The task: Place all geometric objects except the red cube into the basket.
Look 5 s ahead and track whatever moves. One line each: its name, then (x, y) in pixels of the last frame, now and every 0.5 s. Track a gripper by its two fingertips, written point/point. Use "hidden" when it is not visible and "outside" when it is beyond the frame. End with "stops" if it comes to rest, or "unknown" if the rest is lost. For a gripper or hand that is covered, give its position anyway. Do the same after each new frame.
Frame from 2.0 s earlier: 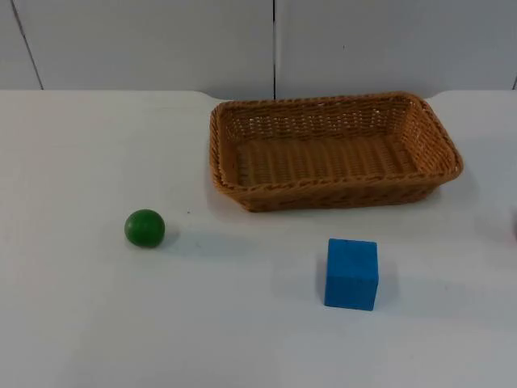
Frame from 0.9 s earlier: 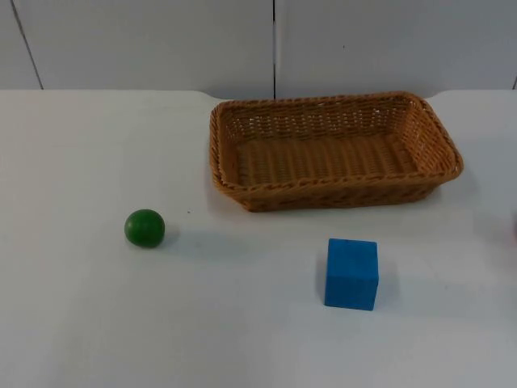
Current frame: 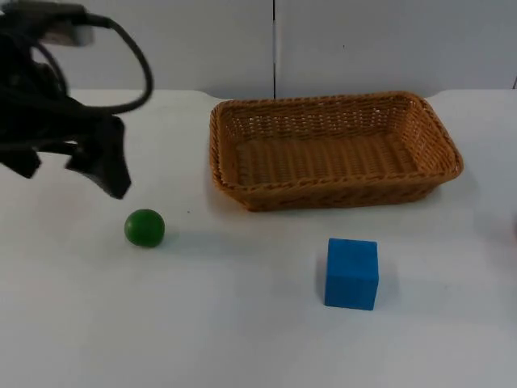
green ball: (145, 229) (145, 229) (145, 229) (157, 185) (170, 141) (183, 98) (234, 129) (276, 158) (277, 174) stops
robot's left gripper: (36, 173)/(108, 189) (95, 201)/(155, 220) (117, 218)/(175, 237) (131, 226)/(160, 235) (114, 163)/(147, 171) (167, 98)/(201, 105) (264, 104)/(292, 115) (268, 148)/(294, 160) (260, 141)/(316, 159) (245, 85)/(309, 103) (213, 127)/(278, 146)

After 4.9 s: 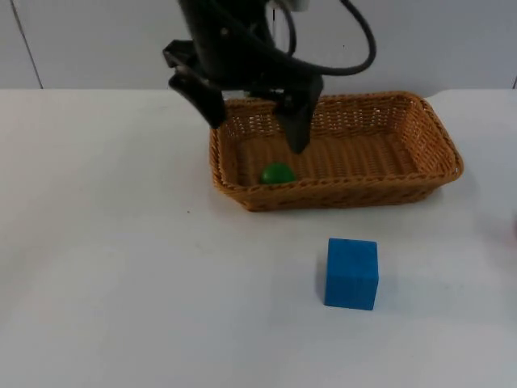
blue cube: (351, 274) (351, 274) (351, 274) (351, 274) (351, 274) (351, 274) (351, 274) (352, 271) (354, 248) (361, 191) (368, 134)
robot's left gripper: (231, 122)/(295, 141) (90, 126)/(164, 139) outside/(8, 156) outside outside stops
robot's right gripper: outside outside outside outside outside (482, 222)/outside (363, 273)/(388, 211) (339, 310)/(359, 251) (345, 265)/(357, 232) (376, 169)/(392, 133) (383, 103)/(416, 93)

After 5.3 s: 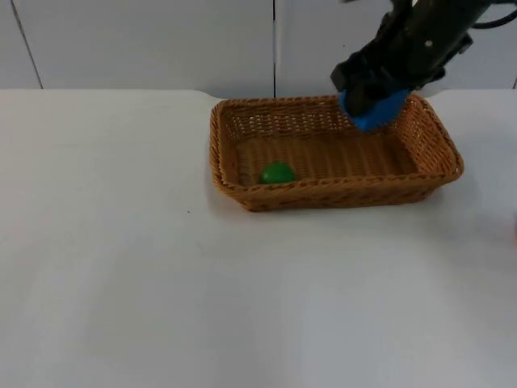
blue cube: (372, 99) (364, 119) (356, 139) (353, 147) stops
robot's right gripper: (353, 107)/(383, 98) (339, 143)/(367, 134) (335, 156)/(371, 143) (365, 31)/(410, 19) outside outside outside outside outside outside outside

